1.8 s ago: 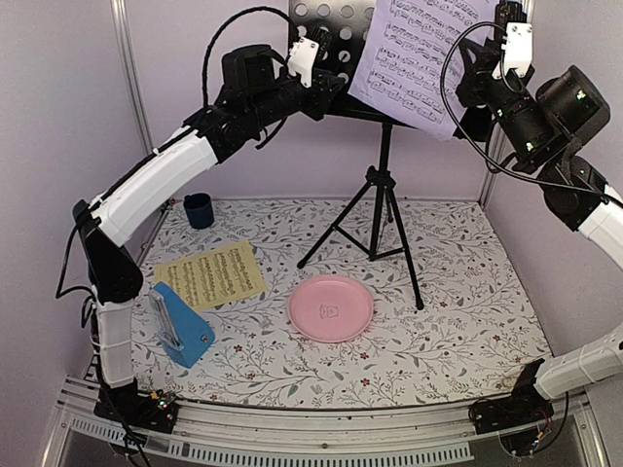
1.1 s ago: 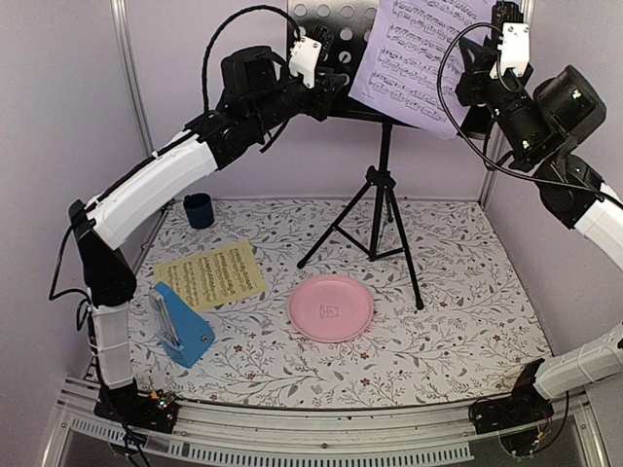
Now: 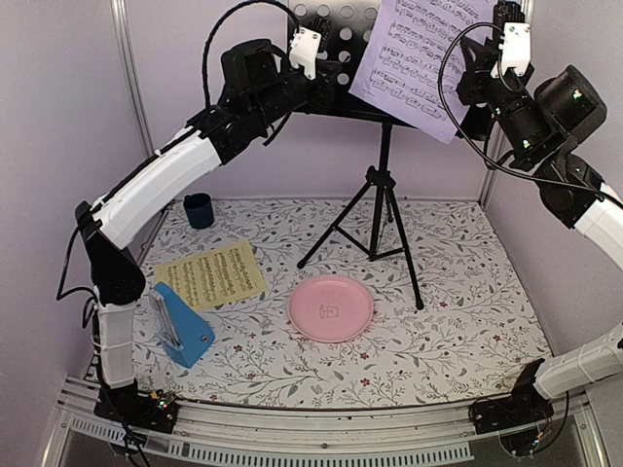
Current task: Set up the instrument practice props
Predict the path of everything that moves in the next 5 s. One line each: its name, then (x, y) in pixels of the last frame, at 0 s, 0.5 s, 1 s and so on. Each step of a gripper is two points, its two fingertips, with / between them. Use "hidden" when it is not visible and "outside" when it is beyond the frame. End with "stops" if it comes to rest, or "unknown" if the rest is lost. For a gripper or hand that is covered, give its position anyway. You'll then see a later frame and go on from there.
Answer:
lavender sheet music: (429, 54) (420, 56) (415, 58) (414, 58) (414, 58) (417, 56) (399, 54) (376, 43) (365, 45) (356, 46) (351, 46)
robot's left gripper: (340, 67)/(340, 67) (337, 69)/(337, 69) (326, 60)/(341, 68) (328, 61)/(341, 67) (336, 75)/(342, 78) (333, 75)/(335, 75) (341, 74)/(342, 75) (344, 75)/(345, 76) stops
robot's right gripper: (463, 40)/(463, 40) (461, 40)/(461, 40) (451, 44)/(451, 44) (451, 43)/(451, 43) (452, 43)/(452, 43) (456, 40)/(456, 40) (441, 39)/(441, 39) (414, 23)/(414, 23) (395, 28)/(395, 28) (396, 25)/(396, 25) (384, 27)/(384, 27)

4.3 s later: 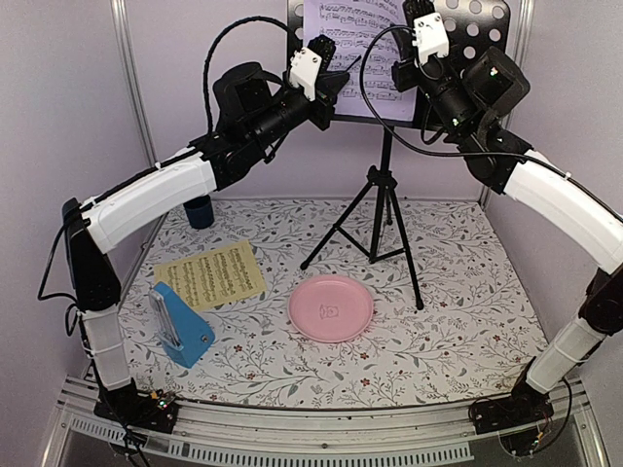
lavender sheet music: (358, 46) (353, 46) (348, 45) (342, 44) (338, 42) (336, 39) (336, 39) (336, 39) (332, 41) stops
robot's left gripper: (346, 76)/(347, 76) (347, 76)/(348, 77) (348, 76)/(348, 77) (347, 76)/(349, 77) (340, 68)/(361, 85) (318, 67)/(345, 86) (242, 57)/(263, 64) (260, 52)/(280, 59) (275, 59)/(279, 62) (279, 78)/(279, 78) (278, 81)/(278, 81)
robot's right gripper: (394, 27)/(394, 27) (391, 25)/(391, 25) (382, 24)/(382, 24) (377, 27)/(377, 27) (377, 27)/(377, 27) (376, 27)/(376, 27) (379, 22)/(379, 22) stops

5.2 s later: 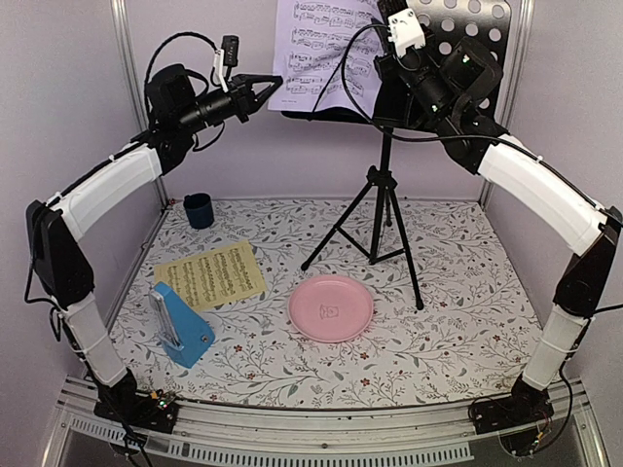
black wire page holder: (328, 89) (328, 89) (328, 89) (328, 89) (329, 89) (334, 91) (340, 97) stops
robot's left gripper: (280, 80)/(280, 80) (255, 57)/(270, 62) (320, 75)/(334, 85) (332, 73)/(335, 75) (332, 71)/(341, 76) (341, 77)/(342, 78) (353, 87)/(354, 88) (352, 89)/(364, 107) (299, 92)/(320, 114) (247, 58)/(265, 65) (267, 60)/(274, 63)

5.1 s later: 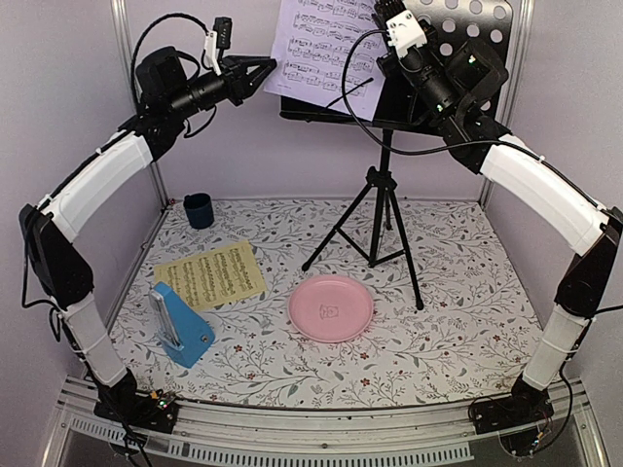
robot's left gripper: (268, 61)/(273, 64) (275, 81)/(275, 81) (273, 89)/(273, 89) (264, 83)/(275, 89) (234, 86)/(258, 91) (211, 169)/(242, 169) (156, 232)/(182, 214) (141, 262)/(165, 237) (139, 290)/(161, 263) (150, 301)/(171, 277) (164, 291)/(182, 268)
robot's right gripper: (376, 16)/(376, 16) (377, 16)/(377, 16) (372, 17)/(385, 9) (362, 24)/(399, 3) (367, 28)/(417, 1) (384, 26)/(430, 6) (275, 148)/(309, 102) (226, 274)/(248, 239) (238, 252)/(261, 238) (249, 283)/(265, 275) (252, 283)/(263, 278)

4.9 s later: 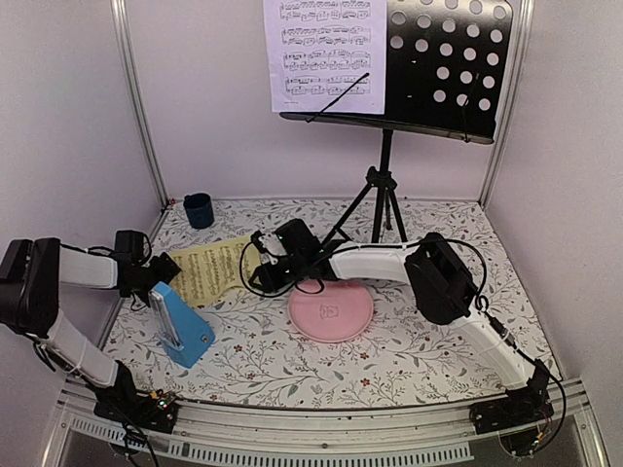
yellow sheet music: (214, 270) (218, 262) (222, 262) (229, 257) (233, 254) (236, 250) (239, 247) (241, 244) (242, 242) (243, 240) (238, 228)
robot's left gripper: (161, 293)/(179, 269) (176, 283)/(193, 259) (179, 283)/(193, 259) (185, 264)/(194, 243) (193, 257)/(197, 247) (194, 249)/(199, 237) (201, 246)/(208, 228) (215, 245)/(225, 235) (215, 251)/(222, 244) (211, 227)/(217, 222) (214, 221)/(214, 221)
robot's right gripper: (251, 283)/(263, 277) (250, 284)/(263, 278) (248, 286)/(262, 277) (250, 285)/(262, 278) (251, 285)/(262, 278) (252, 285)/(263, 278) (253, 285)/(263, 278) (253, 285)/(263, 278) (255, 285)/(265, 278) (258, 286)/(268, 279) (258, 264)/(271, 255)

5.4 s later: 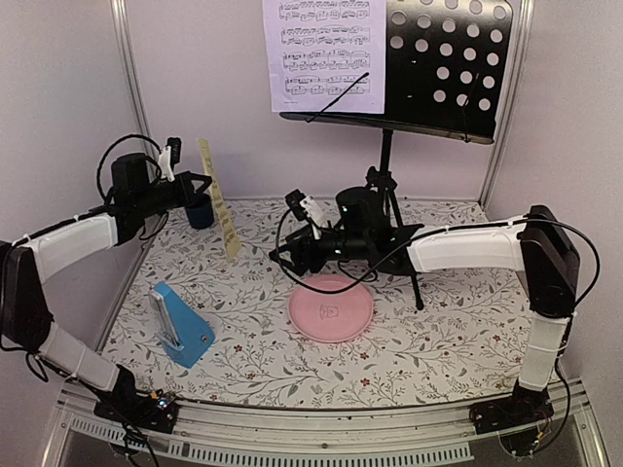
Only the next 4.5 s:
yellow sheet music: (220, 204) (219, 199) (254, 228) (298, 271) (316, 291) (342, 267) (361, 232) (384, 199) (404, 186) (392, 177)
robot's left gripper: (210, 181)/(210, 181) (210, 181)/(210, 181) (222, 221)/(222, 221) (249, 257)/(249, 257) (286, 284)/(286, 284) (295, 266)/(294, 275) (237, 213)/(252, 250) (273, 221)/(273, 257) (288, 255)/(305, 300) (324, 251)/(351, 286)
robot's right gripper: (271, 256)/(288, 241) (311, 256)/(328, 235) (340, 246)/(351, 208) (360, 255)/(366, 208) (348, 261)/(353, 214) (335, 261)/(335, 261) (420, 166)/(420, 166) (431, 151)/(431, 151) (437, 120)/(437, 120) (432, 115)/(432, 115)

